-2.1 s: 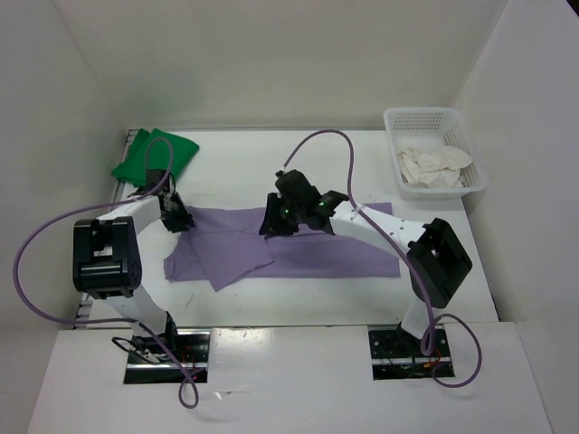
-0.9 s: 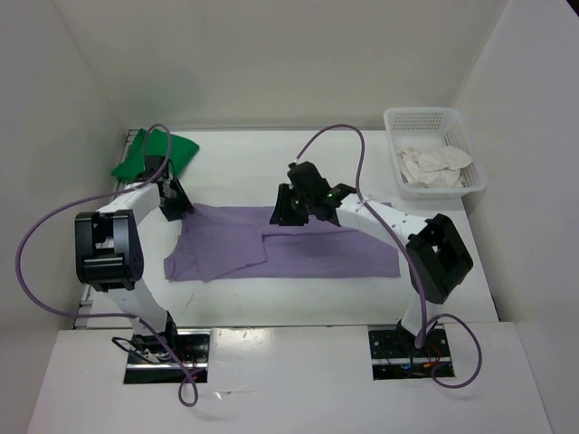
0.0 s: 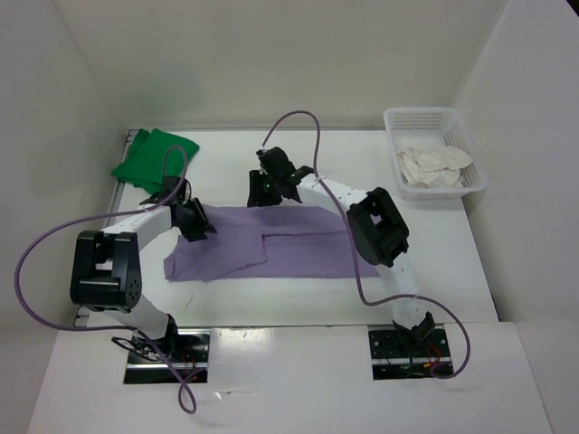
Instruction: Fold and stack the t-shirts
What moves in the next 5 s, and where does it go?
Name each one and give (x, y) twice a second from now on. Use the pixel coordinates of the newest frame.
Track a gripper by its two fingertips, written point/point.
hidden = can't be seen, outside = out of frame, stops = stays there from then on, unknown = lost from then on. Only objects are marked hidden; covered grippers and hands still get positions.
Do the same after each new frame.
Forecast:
purple t-shirt: (281, 242) (281, 242) (281, 242) (281, 242) (281, 242) (281, 242) (281, 242) (289, 237) (290, 237) (300, 229) (318, 216)
robot's left gripper: (208, 236)/(215, 231) (207, 241)/(215, 236) (205, 242)/(213, 237) (205, 242)/(213, 237) (205, 242)/(213, 237) (205, 242)/(213, 237) (206, 242)/(213, 237) (205, 240)/(213, 234) (202, 208)/(208, 204) (203, 198)/(209, 195) (263, 227)/(270, 225)
robot's right gripper: (249, 205)/(259, 205) (256, 206)/(256, 206) (264, 194)/(274, 194) (245, 212)/(254, 210) (243, 206)/(256, 204) (243, 206)/(255, 204) (253, 208)/(253, 208) (269, 190)/(277, 191) (238, 193)/(249, 193) (227, 210)/(227, 210) (308, 132)/(316, 139)

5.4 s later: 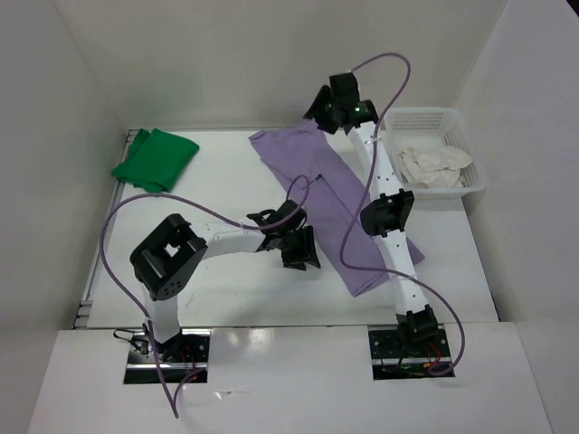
purple t-shirt: (333, 204) (332, 204) (319, 208) (295, 215) (295, 215) (295, 215) (295, 215) (293, 211) (294, 200) (295, 193) (295, 192)
robot's left gripper: (307, 269)/(320, 266) (351, 284)/(356, 283) (299, 281)/(299, 281) (240, 306)/(259, 298) (243, 304)/(257, 297) (251, 296)/(259, 292) (253, 294)/(254, 293) (251, 298)/(251, 298) (256, 227)/(256, 227) (261, 206)/(261, 206) (254, 201)/(266, 194)
robot's right gripper: (306, 117)/(319, 125) (394, 76)/(412, 92) (341, 166)/(358, 177) (325, 249)/(334, 254) (337, 295)/(346, 303) (336, 296)/(344, 305) (331, 294)/(332, 296) (325, 302)/(325, 302) (335, 235)/(335, 235) (333, 202)/(333, 202) (331, 194)/(337, 198)

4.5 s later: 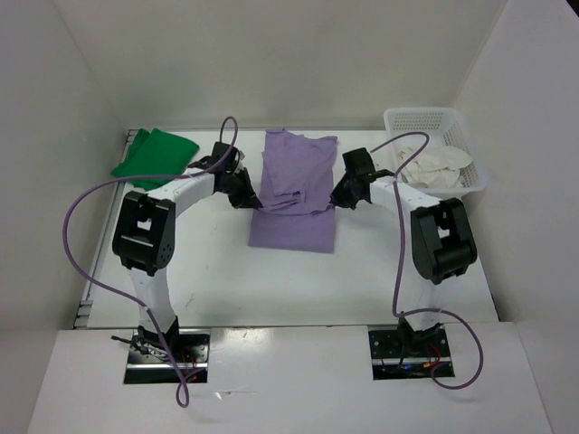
purple t-shirt: (295, 193) (295, 192) (296, 191) (296, 191) (296, 191) (296, 191) (296, 191) (296, 191) (294, 202) (292, 214) (293, 201)
robot's left gripper: (261, 206)/(261, 206) (254, 201)/(266, 194) (269, 214)/(269, 214) (271, 238)/(271, 237) (268, 241)/(269, 241) (249, 234)/(253, 232) (250, 249)/(258, 242) (255, 244)/(255, 243) (251, 252)/(251, 252) (241, 251)/(241, 251) (250, 189)/(250, 189)
robot's right gripper: (333, 202)/(333, 202) (331, 194)/(337, 198) (312, 187)/(312, 187) (296, 212)/(296, 212) (297, 184)/(297, 184) (319, 197)/(319, 197) (332, 243)/(340, 251) (326, 243)/(328, 245) (329, 248)/(329, 248) (333, 244)/(333, 244) (333, 187)/(333, 187)

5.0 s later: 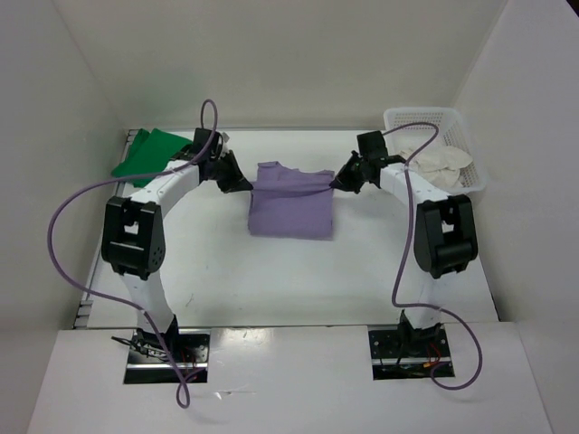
purple t-shirt: (292, 203) (304, 189) (304, 189) (314, 189) (269, 155) (186, 150) (155, 160) stops
robot's left gripper: (251, 187)/(251, 187) (249, 169)/(260, 162) (250, 192)/(267, 184) (284, 195)/(287, 194) (268, 142)/(268, 142) (128, 158)/(137, 144) (130, 193)/(144, 170) (209, 195)/(231, 184) (247, 233)/(269, 231) (251, 238)/(272, 237) (252, 237)/(273, 237)
robot's right gripper: (333, 185)/(333, 185) (340, 168)/(341, 169) (338, 153)/(348, 161) (344, 156)/(355, 166) (347, 187)/(357, 196) (343, 191)/(353, 200) (342, 192)/(353, 201) (364, 167)/(364, 167) (422, 164)/(432, 176) (442, 159)/(453, 175) (437, 179)/(442, 185)

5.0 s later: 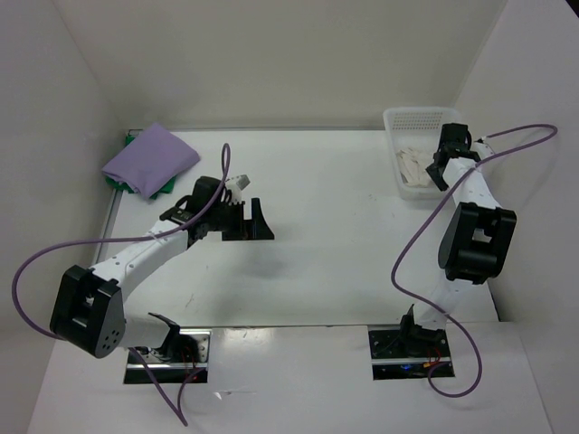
white t-shirt: (432, 167) (431, 165) (395, 162) (319, 201) (292, 223) (283, 237) (276, 249) stops
robot's left gripper: (252, 237)/(273, 237) (252, 231)/(274, 230) (218, 204)/(236, 193) (208, 191)/(222, 178) (206, 192)/(217, 185) (271, 232)/(293, 239) (299, 244)/(315, 259) (305, 258)/(313, 268) (306, 265)/(314, 277) (312, 259)/(313, 261) (263, 195)/(263, 195)
robot's right gripper: (437, 179)/(442, 185) (436, 156)/(436, 156) (396, 48)/(396, 48) (356, 55)/(356, 55) (297, 139)/(297, 139) (321, 135)/(325, 139) (348, 224)/(349, 226) (353, 244)/(355, 248) (354, 246)/(357, 250) (353, 245)/(357, 251) (323, 269)/(330, 274)

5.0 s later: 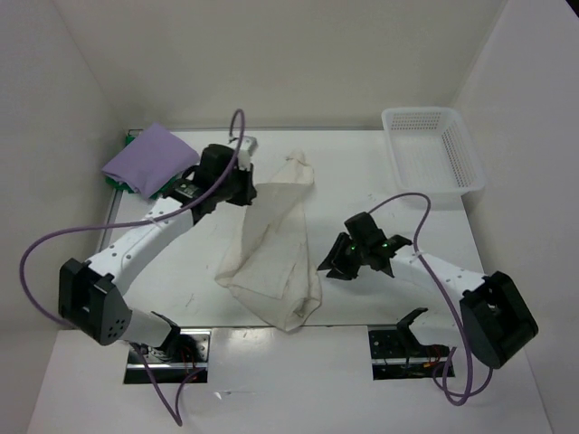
white t-shirt: (274, 248) (268, 242) (266, 224) (275, 179) (271, 181) (267, 183) (267, 183) (267, 183) (274, 182) (286, 187) (280, 199)
robot's left gripper: (257, 194)/(257, 194) (218, 200)/(218, 200) (194, 200)/(194, 200) (186, 207)/(186, 207) (186, 210)/(186, 210) (189, 213)/(189, 213) (190, 212)/(190, 212) (190, 212)/(190, 212) (189, 201)/(189, 201) (166, 187)/(166, 187) (167, 184)/(167, 184)
robot's right gripper: (320, 268)/(327, 273) (298, 251)/(308, 256) (299, 239)/(299, 239) (335, 142)/(343, 148) (336, 192)/(345, 198) (329, 201)/(333, 203) (329, 200)/(334, 203) (325, 203)/(326, 203) (329, 158)/(329, 158) (367, 82)/(367, 82) (336, 110)/(345, 117)

